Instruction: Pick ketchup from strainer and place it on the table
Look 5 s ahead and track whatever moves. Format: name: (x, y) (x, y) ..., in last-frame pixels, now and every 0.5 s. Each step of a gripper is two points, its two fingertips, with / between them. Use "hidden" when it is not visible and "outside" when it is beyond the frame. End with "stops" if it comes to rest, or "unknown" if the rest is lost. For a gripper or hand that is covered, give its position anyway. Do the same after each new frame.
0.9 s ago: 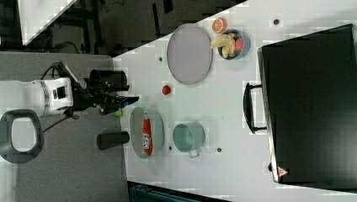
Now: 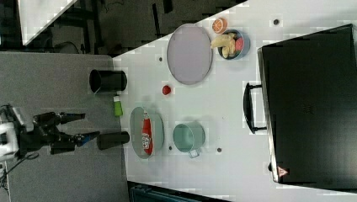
red ketchup bottle: (147, 134) (147, 134) (147, 134) (147, 134) (147, 134) (146, 132) (146, 131) (137, 131) (123, 134) (122, 115) (128, 100)
robot gripper: (85, 116)/(100, 133) (94, 130)/(104, 140) (103, 143)/(108, 147) (122, 147)/(126, 148) (145, 147)/(148, 148) (149, 144)/(151, 146) (149, 142)/(151, 143) (139, 143)/(142, 145) (123, 148)/(126, 150) (123, 130)/(126, 132) (129, 117)/(132, 119)

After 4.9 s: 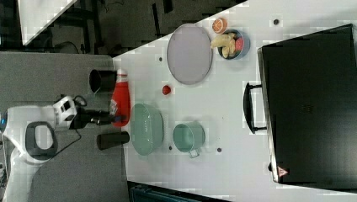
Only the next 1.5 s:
red ketchup bottle: (121, 100) (151, 100) (180, 100) (206, 100)
robot gripper: (123, 117)/(126, 118) (150, 117)/(154, 119) (178, 118)/(182, 121) (202, 119)/(206, 122)

